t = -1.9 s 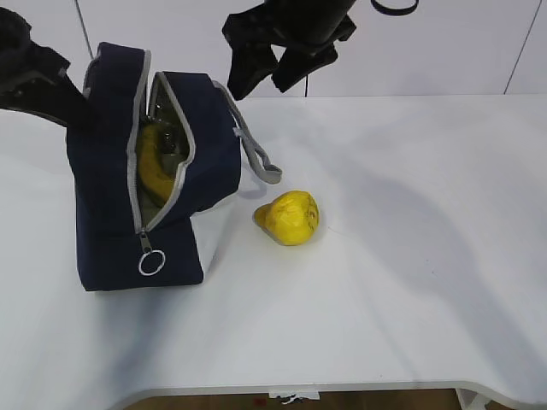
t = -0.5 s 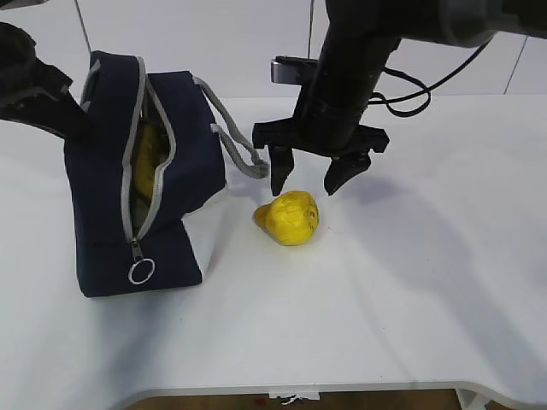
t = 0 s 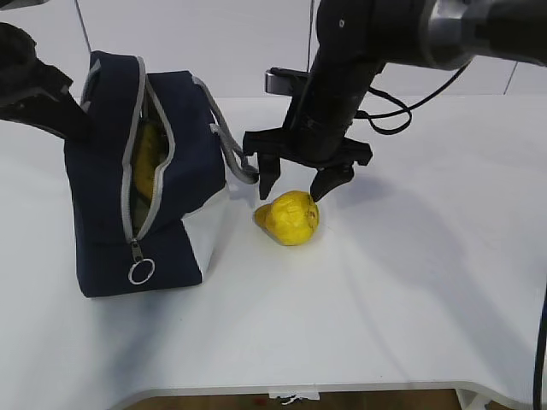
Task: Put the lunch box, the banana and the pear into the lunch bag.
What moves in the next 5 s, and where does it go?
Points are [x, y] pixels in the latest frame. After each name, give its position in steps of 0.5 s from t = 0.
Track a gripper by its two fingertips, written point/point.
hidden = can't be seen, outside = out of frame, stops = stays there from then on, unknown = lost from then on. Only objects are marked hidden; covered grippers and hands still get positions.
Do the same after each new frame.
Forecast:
yellow pear: [288, 218] [288, 218] [291, 218] [304, 218] [318, 219] [335, 165] [299, 81] [204, 49] [152, 87] [153, 119] [169, 146]
robot's right gripper: [266, 195]/[311, 197] [269, 203]/[313, 204] [273, 207]/[314, 208] [285, 213]/[316, 213] [302, 214]/[333, 210] [323, 162]/[355, 155] [320, 61]/[357, 59] [200, 26]/[236, 44] [154, 65]/[187, 86] [163, 108]/[194, 122] [172, 117]/[211, 130]

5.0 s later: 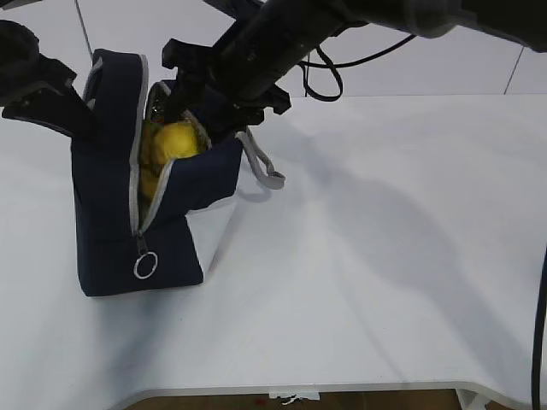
yellow pear: [170, 145] [162, 155] [165, 155] [183, 158] hidden hidden hidden hidden hidden [320, 168] [320, 168]
navy lunch bag: [150, 174] [149, 174] [150, 174] [157, 170] [187, 168] [227, 169] [267, 171] [276, 171] [280, 172] stops
yellow banana: [150, 169] [150, 178] [151, 179] [166, 184] hidden hidden hidden hidden hidden [317, 193] [317, 193]
robot's left gripper: [112, 136]/[113, 136] [112, 136]/[113, 136] [114, 134]/[114, 134] [119, 132]/[120, 132] [178, 116]/[179, 116] [246, 119]/[247, 118] [272, 128]/[274, 127] [257, 139]/[270, 130] [209, 132]/[224, 118] [142, 153]/[162, 147] [96, 156]/[120, 154]
robot's right gripper: [173, 116]/[211, 128] [185, 82]/[228, 90] [211, 122]/[252, 123] [232, 134]/[236, 134] [259, 101]/[260, 101] [315, 85]/[316, 85] [322, 88]/[324, 88] [297, 87]/[331, 80] [283, 41]/[321, 39] [324, 93]/[363, 87] [379, 133]/[419, 125]

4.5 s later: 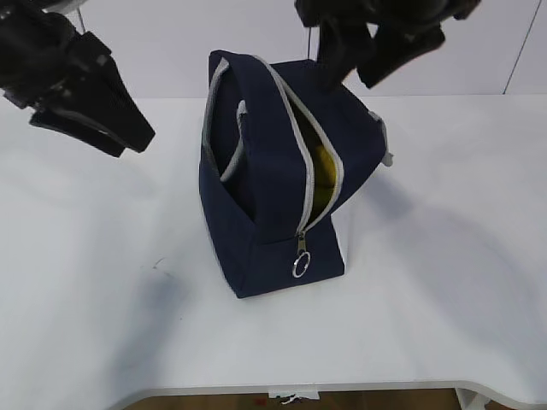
robot's left gripper: [146, 153]/[166, 146] [97, 157]/[121, 154] stops
robot's right gripper: [320, 88]/[359, 83] [378, 133]/[418, 125] [379, 188]/[415, 179] [356, 200]/[389, 182] [328, 273]/[355, 252] [318, 314]/[343, 294] [296, 293]/[321, 274] [280, 282]/[303, 262] [278, 283]/[301, 265] [285, 278]/[299, 267] [293, 271]/[293, 271]

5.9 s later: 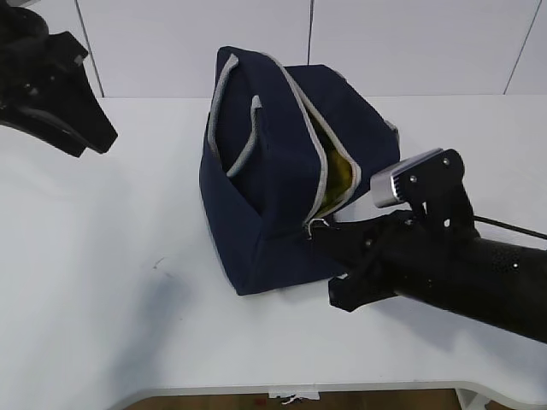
yellow pear: [337, 171] [352, 163] hidden hidden hidden hidden hidden hidden hidden hidden hidden
navy lunch bag: [290, 170] [292, 163] [275, 156] [269, 152] [265, 145] [260, 137] [258, 137] [248, 151] [231, 168] [212, 179] [193, 188]
robot's left gripper: [107, 154]/[129, 149] [107, 154]/[129, 149] [97, 157]/[119, 154] [106, 160]/[127, 159] [160, 164]/[181, 166] [195, 123]/[218, 120] [228, 129]/[249, 124] [223, 156]/[223, 156] [186, 188]/[186, 188] [157, 182]/[157, 182] [133, 181]/[133, 182]
robot's right gripper: [316, 240]/[316, 240] [339, 205]/[339, 205] [317, 111]/[317, 111] [284, 77]/[284, 77] [277, 51]/[277, 51] [267, 28]/[267, 28] [262, 25]/[262, 25] [256, 32]/[256, 32] [264, 34]/[264, 34] [282, 28]/[282, 28] [285, 48]/[285, 48]

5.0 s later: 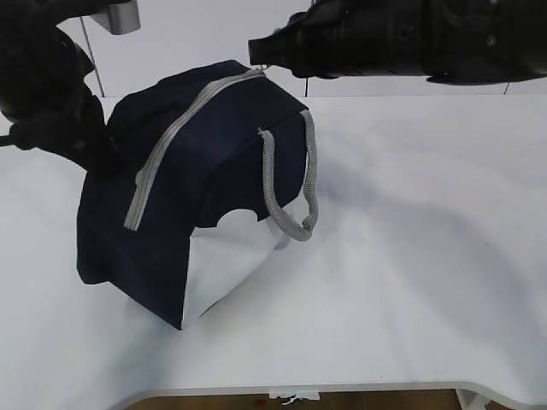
navy lunch bag: [193, 188] [182, 190] [181, 193] [180, 196] [181, 205] [174, 222] [173, 225] [172, 225] [169, 222] [166, 213] [160, 200]
robot's left gripper: [133, 181]/[133, 182] [113, 172]/[113, 172] [115, 174]/[115, 174] [117, 175]/[117, 175] [117, 194]/[117, 194] [93, 140]/[121, 154] [162, 112]/[190, 117] [208, 124]/[231, 126] [216, 128]/[216, 128] [206, 123]/[206, 123] [194, 90]/[194, 90]
robot's right gripper: [285, 48]/[285, 48] [300, 73]/[300, 73] [293, 80]/[293, 80] [286, 87]/[286, 87] [279, 90]/[279, 90] [269, 93]/[269, 93] [266, 94]/[266, 94] [263, 95]/[263, 95] [266, 98]/[266, 98] [264, 65]/[264, 65] [280, 62]/[280, 62]

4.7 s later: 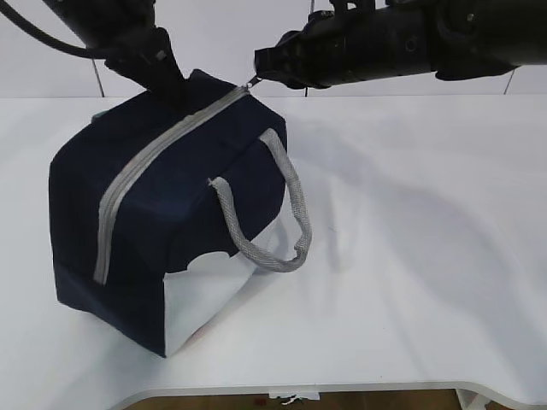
navy lunch bag: [165, 209] [157, 195] [149, 181] [151, 187] [157, 195] [163, 203] stops
robot's left gripper: [203, 112]/[203, 112] [190, 81]/[190, 81] [183, 72]/[183, 72] [182, 74]/[182, 74] [198, 97]/[198, 98] [202, 108]/[202, 109] [188, 108]/[206, 112] [172, 107]/[196, 112] [80, 31]/[106, 36] outside outside
robot's right gripper: [269, 66]/[269, 66] [282, 70]/[282, 70] [278, 112]/[278, 112] [275, 116]/[275, 116] [279, 115]/[280, 115] [269, 90]/[293, 93] [250, 27]/[277, 26] [268, 35]/[297, 32] outside [320, 11]/[351, 4] [311, 24]/[340, 17]

